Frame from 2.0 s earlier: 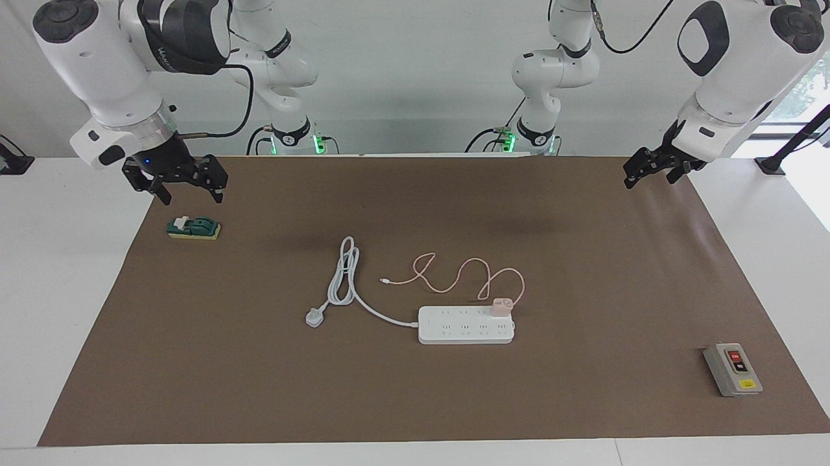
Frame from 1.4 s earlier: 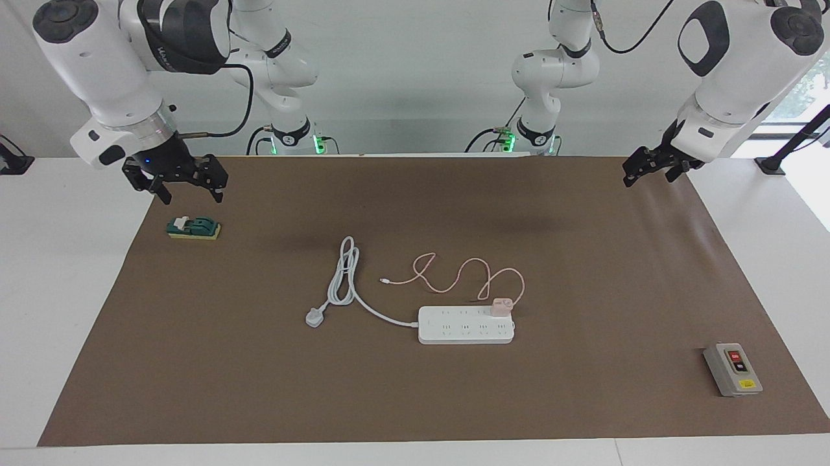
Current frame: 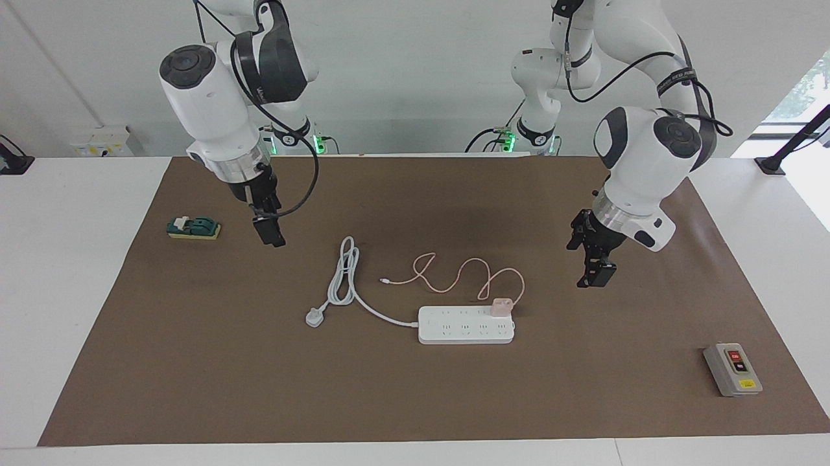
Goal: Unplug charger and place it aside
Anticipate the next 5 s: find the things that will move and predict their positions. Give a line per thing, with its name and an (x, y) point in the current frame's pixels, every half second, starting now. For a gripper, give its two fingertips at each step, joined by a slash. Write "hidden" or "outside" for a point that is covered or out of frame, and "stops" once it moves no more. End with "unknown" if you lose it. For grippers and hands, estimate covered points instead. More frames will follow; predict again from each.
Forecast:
robot's left gripper: (584, 283)/(574, 249) (564, 312)/(556, 279) (548, 332)/(538, 299) (535, 334)/(527, 302) (515, 329)/(506, 297) (511, 326)/(504, 295) (505, 325)/(498, 294) (505, 325)/(499, 295) (505, 325)/(499, 295) (502, 320)/(498, 303) (501, 318)/(499, 306)
robot's right gripper: (276, 209)/(279, 243) (327, 237)/(324, 271) (379, 252)/(379, 287) (420, 283)/(420, 320) (431, 297)/(433, 334) (436, 297)/(439, 333) (442, 294)/(448, 329) (441, 298)/(445, 333) (441, 303)/(445, 337) stops

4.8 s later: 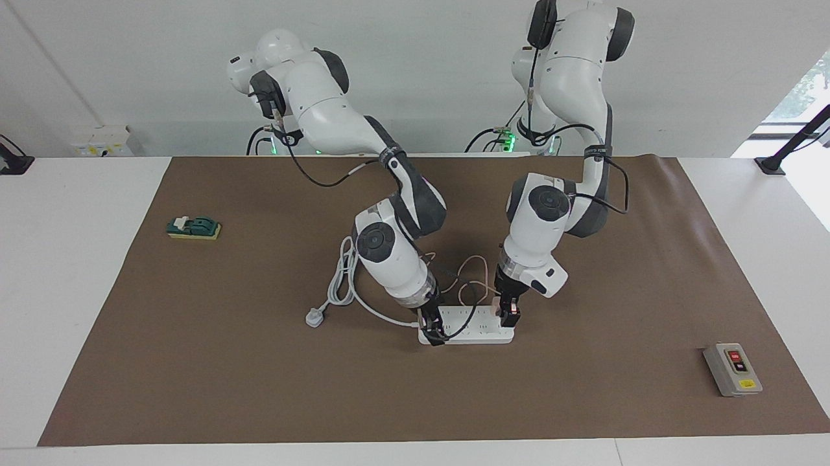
pink charger with cable: (502, 307) (502, 307) (502, 307) (502, 307) (502, 307) (502, 306) (526, 298) (594, 265) (627, 251) (638, 246) (634, 247)
robot's left gripper: (501, 318)/(499, 306) (501, 318)/(498, 306) (500, 318)/(498, 306) (500, 318)/(498, 306) (500, 318)/(498, 306) (501, 317)/(499, 305) (527, 310)/(524, 297) (595, 274)/(594, 261) (649, 252)/(653, 242) (628, 246)/(639, 243) (623, 246)/(635, 244)
robot's right gripper: (441, 305)/(445, 339) (440, 306)/(444, 340) (440, 310)/(444, 343) (441, 311)/(444, 343) (441, 311)/(444, 343) (441, 311)/(444, 343) (441, 311)/(444, 343) (442, 309)/(446, 342) (434, 297)/(439, 332) (373, 277)/(384, 312) (276, 248)/(303, 273)

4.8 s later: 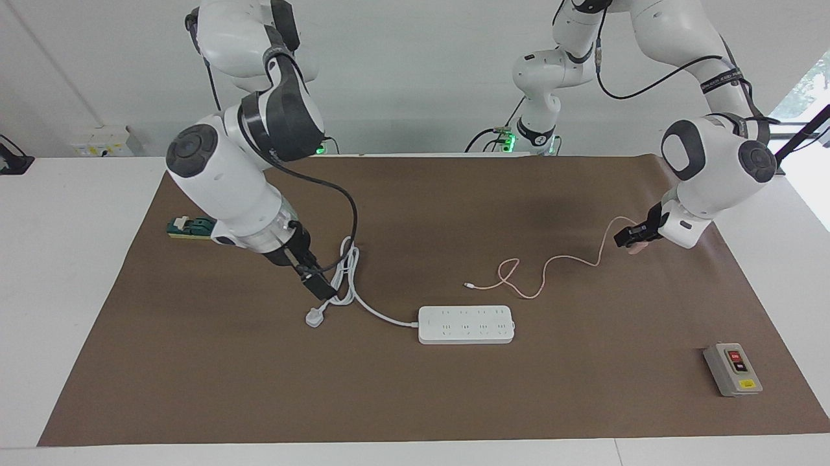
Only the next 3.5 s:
pink charger with cable: (637, 246) (631, 248) (618, 268) (610, 282) stops
robot's left gripper: (625, 246)/(637, 243) (620, 247)/(639, 243) (624, 246)/(656, 240) (634, 232)/(668, 226) (626, 204)/(661, 199) (626, 197)/(664, 194) (628, 202)/(666, 198) (630, 205)/(668, 201)
robot's right gripper: (313, 263)/(331, 294) (239, 238)/(275, 257) (211, 216)/(256, 227) (199, 195)/(245, 204) (205, 183)/(251, 191) (198, 182)/(246, 184) (189, 182)/(237, 185) (190, 183)/(237, 186)

